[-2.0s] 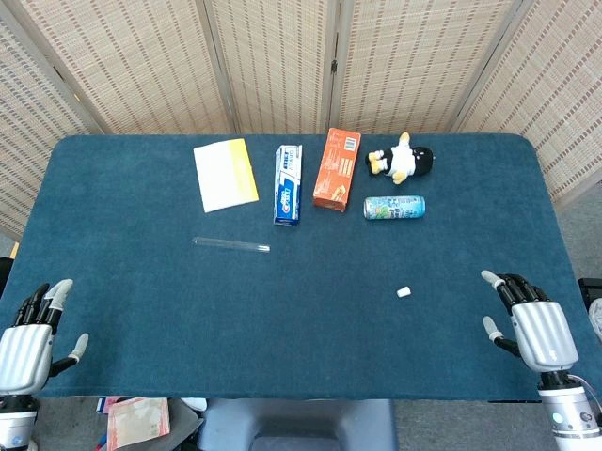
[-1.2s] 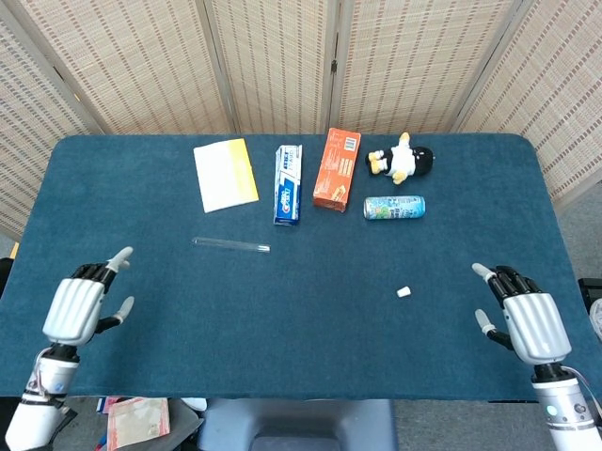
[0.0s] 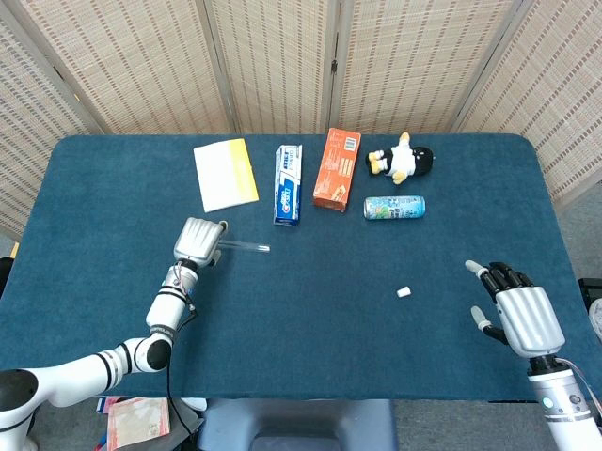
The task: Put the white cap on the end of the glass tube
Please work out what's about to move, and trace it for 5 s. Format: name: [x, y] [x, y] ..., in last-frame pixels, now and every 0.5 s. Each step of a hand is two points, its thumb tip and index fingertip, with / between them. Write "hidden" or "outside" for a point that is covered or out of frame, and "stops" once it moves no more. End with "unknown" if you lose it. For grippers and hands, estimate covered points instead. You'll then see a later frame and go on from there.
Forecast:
clear glass tube: [231, 244] [231, 244] [231, 244] [230, 244] [228, 245] [224, 249] [214, 264] [207, 279] [205, 286] [204, 287] [200, 288]
small white cap: [404, 292] [404, 292] [404, 292] [404, 292] [404, 292] [404, 292] [404, 292] [404, 292] [404, 292] [401, 293] [393, 299]
left robot hand: [218, 253]/[225, 225] [231, 252]/[232, 228] [235, 249]/[232, 235] [235, 248]/[231, 237] [230, 247]/[229, 237] [225, 252]/[224, 241] [216, 270]/[215, 257] [210, 285]/[209, 273] [208, 291]/[206, 279] stops
right robot hand: [473, 307]/[468, 262] [475, 306]/[468, 261] [479, 306]/[473, 261] [482, 306]/[477, 260] [483, 306]/[478, 260] [482, 308]/[477, 262] [472, 309]/[460, 274] [454, 309]/[438, 287] [437, 303]/[421, 288] [420, 302]/[405, 288] [414, 309]/[393, 296]

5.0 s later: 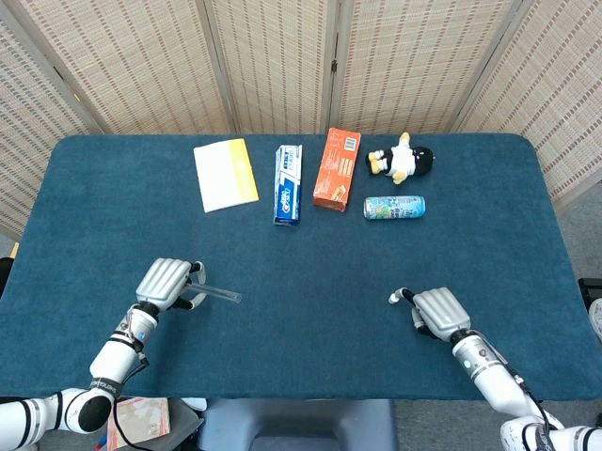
clear glass tube: [200, 288] [196, 285] [194, 284] [195, 288] [194, 290] [194, 290] [193, 290] [196, 283] [216, 278] [242, 279] [253, 279]
small white cap: [393, 299] [393, 299] [393, 299] [393, 299] [393, 299] [393, 299] [393, 299] [387, 290] [351, 269] [307, 270] [291, 271]
left robot hand: [204, 293]/[202, 281] [199, 290]/[198, 278] [198, 289]/[195, 278] [198, 294]/[196, 283] [198, 295]/[195, 284] [198, 296]/[195, 285] [197, 295]/[195, 284] [201, 289]/[198, 278] [222, 284]/[219, 273] [248, 285]/[245, 273] [255, 285]/[252, 273]
right robot hand: [414, 309]/[393, 296] [425, 314]/[410, 285] [425, 313]/[409, 264] [405, 304]/[396, 281] [398, 307]/[391, 289] [396, 304]/[391, 291] [395, 303]/[392, 292] [390, 294]/[386, 283] [355, 274]/[351, 262] [312, 276]/[306, 263] [297, 277]/[290, 265]

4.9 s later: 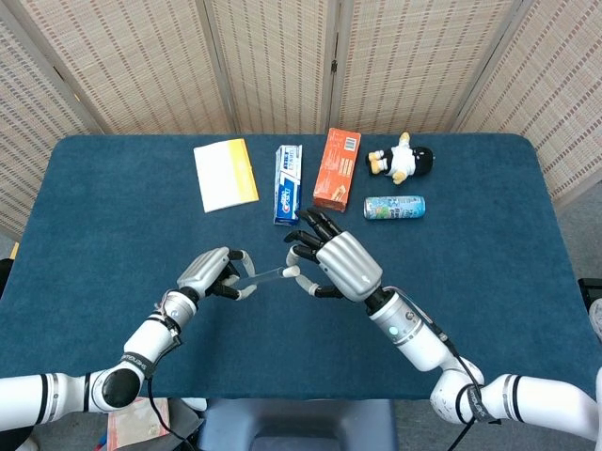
clear glass tube: [253, 279] [252, 279] [254, 279] [254, 280] [254, 280] [253, 279] [254, 279] [260, 283] [270, 280] [274, 272] [274, 272]
small white cap: [292, 272] [290, 270] [289, 270] [287, 271] [285, 271] [290, 275] [294, 282] [299, 291] [307, 293] [309, 287] [309, 287]
left robot hand: [255, 286]/[252, 273] [256, 285]/[253, 273] [259, 286]/[255, 273] [261, 286]/[257, 273] [260, 287]/[257, 274] [254, 285]/[252, 273] [252, 285]/[250, 274] [258, 287]/[258, 277] [265, 291]/[270, 267] [225, 290]/[233, 252] [132, 297]/[136, 268]
right robot hand: [297, 277]/[291, 265] [296, 276]/[289, 264] [294, 274]/[288, 263] [293, 276]/[286, 264] [291, 276]/[284, 264] [297, 285]/[278, 242] [316, 284]/[293, 220] [344, 273]/[328, 205] [359, 268]/[347, 200] [391, 273]/[382, 209] [444, 296]/[439, 237]

